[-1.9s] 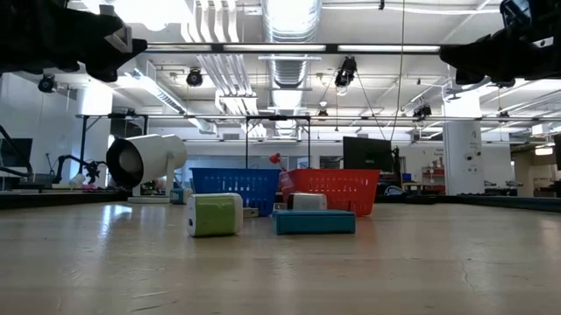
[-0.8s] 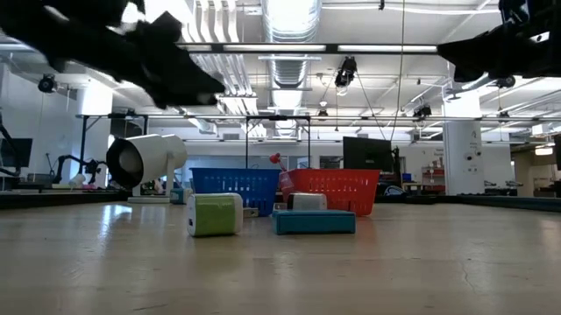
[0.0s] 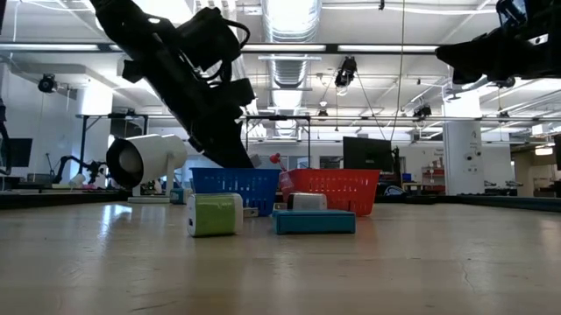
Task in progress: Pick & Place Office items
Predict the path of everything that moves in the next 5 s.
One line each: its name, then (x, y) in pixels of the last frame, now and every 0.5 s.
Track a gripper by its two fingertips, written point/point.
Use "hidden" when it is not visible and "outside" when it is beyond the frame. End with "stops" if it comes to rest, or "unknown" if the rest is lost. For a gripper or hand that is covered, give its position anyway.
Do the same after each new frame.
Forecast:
robot's left gripper: (246, 176)/(252, 178) (244, 180)/(249, 182) (245, 179)/(251, 181) (246, 177)/(252, 180) (252, 168)/(258, 170) (248, 133)/(253, 128) (215, 46)/(211, 36) (179, 32)/(179, 31) (167, 47)/(167, 47) (160, 60)/(160, 60) (160, 55)/(160, 54)

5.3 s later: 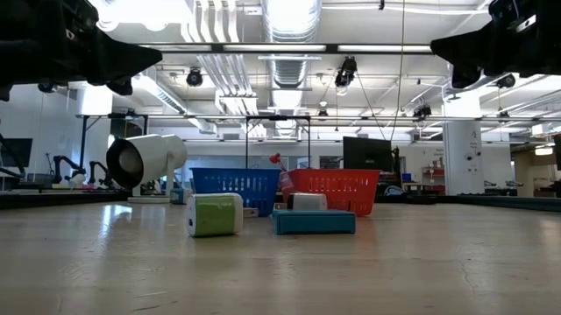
robot's left gripper: (160, 55)/(160, 54) (160, 55)/(160, 54) (160, 54)/(160, 54) (160, 48)/(159, 48) (160, 48)/(160, 48) (167, 49)/(166, 49) (172, 68)/(172, 67) (174, 77)/(174, 76) stops
robot's right gripper: (430, 47)/(430, 47) (419, 62)/(419, 62) (416, 64)/(416, 64) (414, 60)/(414, 61) (413, 63)/(412, 63) (396, 79)/(396, 79) (380, 111)/(384, 111) (374, 108)/(378, 108) (380, 83)/(356, 86) (349, 145)/(312, 140) (332, 182)/(290, 174)

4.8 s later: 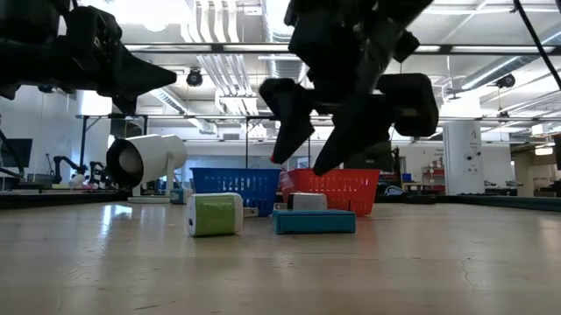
white charger with dark end: (306, 207) (324, 204) (347, 166) (369, 128) hidden hidden hidden hidden hidden hidden hidden
black charger: (335, 208) (343, 207) (353, 207) (363, 207) stops
red plastic basket: (330, 192) (330, 192) (330, 192) (330, 192) (330, 192) (335, 192) (341, 192) stops
robot's left gripper: (175, 76)/(175, 76) (175, 78)/(175, 78) (175, 79)/(175, 79) (175, 79)/(175, 78) (183, 45)/(182, 45) outside (188, 6)/(188, 6) (189, 11)/(189, 11) (189, 14)/(189, 13) stops
robot's right gripper: (318, 169)/(281, 160) (337, 217)/(297, 207) (350, 173)/(313, 168) (369, 133)/(362, 131) (372, 149)/(372, 157) (368, 170)/(374, 186) (355, 144)/(362, 158) (398, 148)/(386, 138) (404, 157)/(382, 150) (391, 164)/(376, 158) (390, 188)/(382, 183)

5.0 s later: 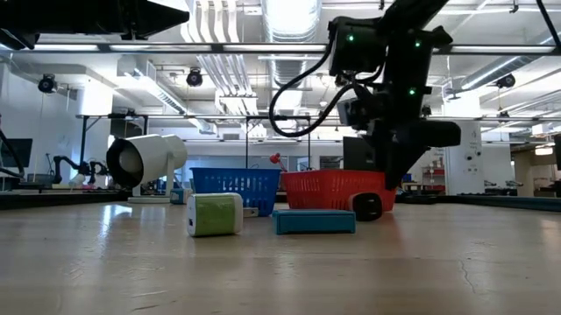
red plastic basket: (340, 192) (375, 189) (361, 181) (358, 185) (354, 190) (352, 192) (352, 192) (352, 192) (364, 191) (372, 190) (371, 191)
robot's right gripper: (390, 188)/(382, 183) (413, 187)/(413, 187) (389, 172)/(389, 172) (379, 173)/(381, 176) (392, 144)/(382, 149) (443, 157)/(423, 155) (436, 160)/(413, 156) (418, 185)/(394, 177) (395, 182)/(388, 179) (377, 172)/(376, 172) (368, 184)/(358, 183)

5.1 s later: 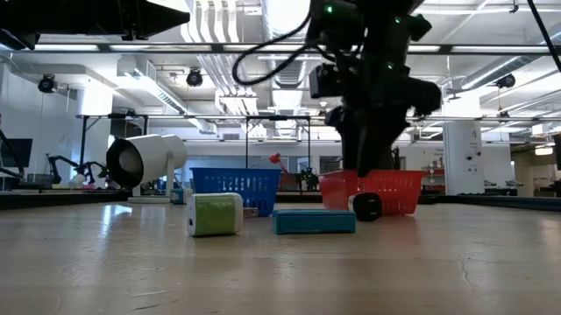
robot's left gripper: (189, 16)/(189, 16) (189, 17)/(189, 17) (198, 34)/(198, 34) (186, 110)/(185, 110) outside outside outside outside outside outside (30, 117)/(22, 115)
robot's right gripper: (362, 174)/(350, 173) (325, 44)/(317, 52) (391, 39)/(387, 42) (396, 52)/(395, 53) (386, 51)/(384, 52) (373, 63)/(371, 64) (372, 66)/(370, 66) (373, 66)/(371, 67) (373, 66)/(371, 67) (371, 62)/(369, 63) (360, 61)/(358, 61)

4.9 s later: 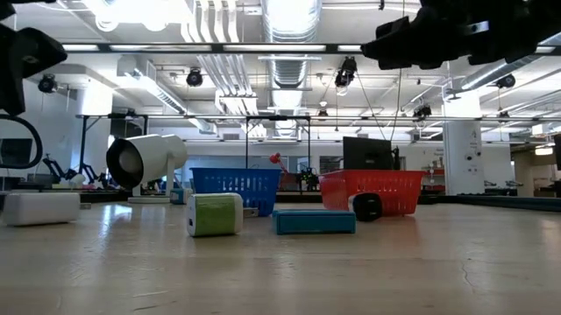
long white charger: (42, 208) (47, 208) (47, 208) (56, 201) (118, 147) (204, 26) hidden hidden hidden hidden hidden
robot's left gripper: (23, 111)/(5, 108) (45, 150)/(39, 145) (64, 208)/(59, 215) (65, 219)/(56, 225) (160, 144)/(154, 141) outside outside outside outside outside outside
robot's right gripper: (365, 51)/(363, 52) (348, 68)/(346, 69) (351, 78)/(349, 78) (351, 77)/(349, 77) (343, 65)/(342, 65) outside outside outside outside outside outside

